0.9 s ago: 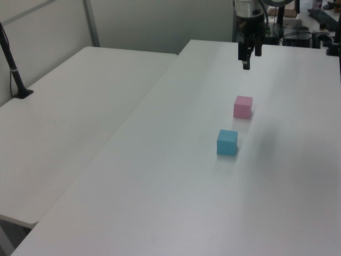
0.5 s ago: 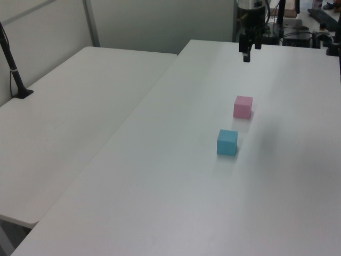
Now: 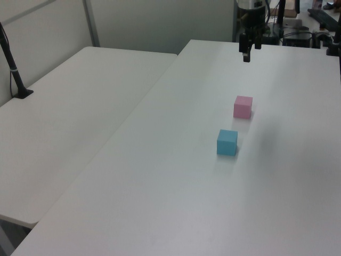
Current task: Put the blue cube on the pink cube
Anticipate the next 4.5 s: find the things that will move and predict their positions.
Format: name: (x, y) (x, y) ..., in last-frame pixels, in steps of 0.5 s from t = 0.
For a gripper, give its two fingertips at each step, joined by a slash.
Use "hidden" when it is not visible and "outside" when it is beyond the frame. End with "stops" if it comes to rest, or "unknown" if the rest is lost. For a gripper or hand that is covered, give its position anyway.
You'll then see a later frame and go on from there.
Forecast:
blue cube: (227, 142) (227, 142) (227, 142) (227, 143) (227, 139) (237, 96) (242, 87) (243, 91) stops
gripper: (258, 50)/(247, 62) (252, 61)/(243, 73) (233, 103)/(229, 118) (229, 130)/(225, 147) (229, 135)/(226, 145) (241, 87)/(238, 96) (246, 81)/(242, 90) (246, 88)/(244, 96) (246, 86)/(243, 97) (258, 48)/(249, 58)

